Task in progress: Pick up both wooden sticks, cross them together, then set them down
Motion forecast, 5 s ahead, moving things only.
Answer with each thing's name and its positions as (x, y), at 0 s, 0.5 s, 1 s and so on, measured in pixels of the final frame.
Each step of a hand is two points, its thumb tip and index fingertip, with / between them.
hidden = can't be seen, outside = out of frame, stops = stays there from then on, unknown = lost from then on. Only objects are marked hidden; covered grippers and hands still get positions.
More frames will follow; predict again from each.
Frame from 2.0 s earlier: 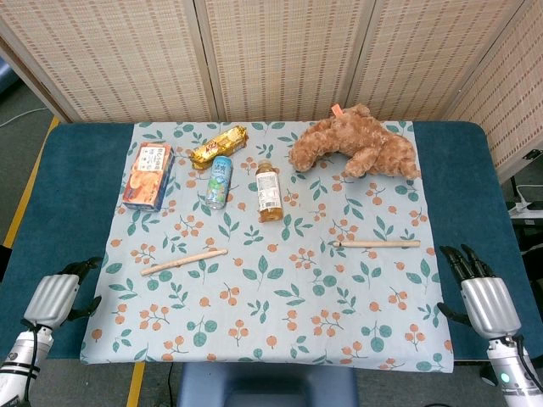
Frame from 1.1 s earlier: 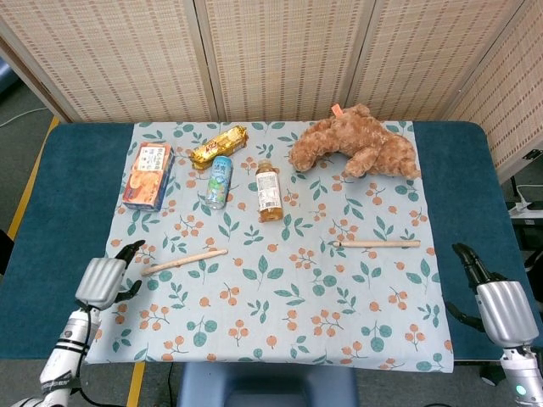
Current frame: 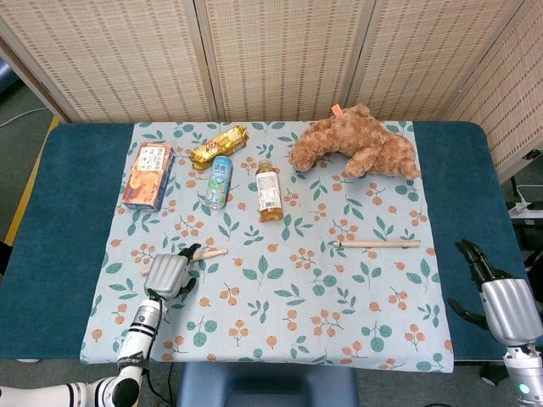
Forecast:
wooden stick: (184, 262) (184, 262) (184, 262) (182, 265) (180, 266) (155, 258) (149, 249) (143, 240) stops
left hand: (194, 279)/(200, 245) (193, 274)/(197, 247) (193, 271)/(196, 243) (187, 269)/(187, 254) (182, 269)/(182, 253) (158, 262)/(155, 248) (154, 252)/(150, 238) (150, 242)/(145, 229) (151, 244)/(146, 231) stops
right hand: (449, 300)/(456, 243) (447, 301)/(454, 245) (445, 301)/(453, 246) (445, 302)/(451, 248) (444, 304)/(447, 250) (422, 274)/(418, 240) (403, 254)/(399, 229) (390, 253)/(387, 235) (384, 252)/(380, 237) stops

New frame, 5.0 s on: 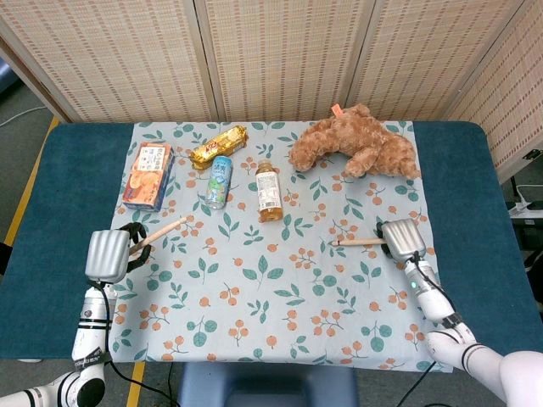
wooden stick: (143, 243) (135, 232) (154, 210) (175, 190) (175, 193) (179, 196) (184, 200) (189, 203) (199, 207) (207, 219) (209, 224)
wooden stick: (376, 242) (363, 236) (334, 225) (312, 211) (304, 202) (297, 198) (289, 197) (282, 198) (271, 203) (266, 216) (263, 215)
left hand: (149, 246)/(145, 234) (143, 233)/(138, 222) (160, 212)/(155, 201) (177, 194)/(171, 183) (178, 195)/(172, 184) (182, 198)/(176, 187) (187, 202)/(182, 191) (193, 205)/(187, 194) (203, 209)/(198, 199) (210, 221)/(205, 210) (211, 226)/(208, 215)
right hand: (384, 248)/(379, 235) (371, 241)/(369, 230) (342, 231)/(342, 219) (318, 217)/(318, 205) (308, 209)/(309, 197) (300, 204)/(301, 193) (293, 203)/(295, 192) (287, 204)/(288, 193) (277, 209)/(278, 198) (266, 221)/(268, 210) (265, 220)/(266, 209)

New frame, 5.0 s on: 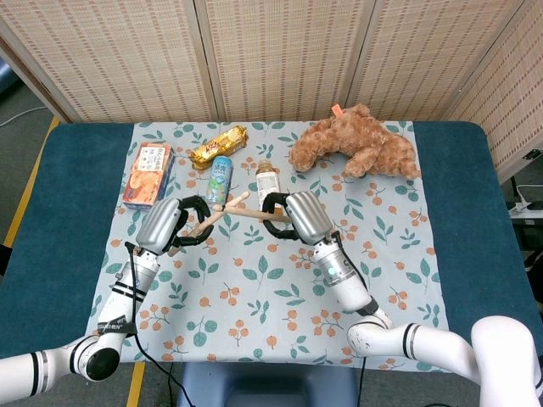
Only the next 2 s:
wooden stick: (209, 224) (209, 228) (186, 235) (150, 249) (142, 258)
wooden stick: (263, 215) (263, 218) (301, 225) (365, 235) (394, 238)
left hand: (211, 226)/(208, 215) (212, 230)/(208, 218) (190, 238)/(188, 225) (155, 252)/(152, 238) (146, 261)/(144, 247)
right hand: (265, 220)/(266, 209) (262, 223)/(264, 210) (296, 229)/(298, 215) (362, 240)/(363, 227) (390, 242)/(390, 229)

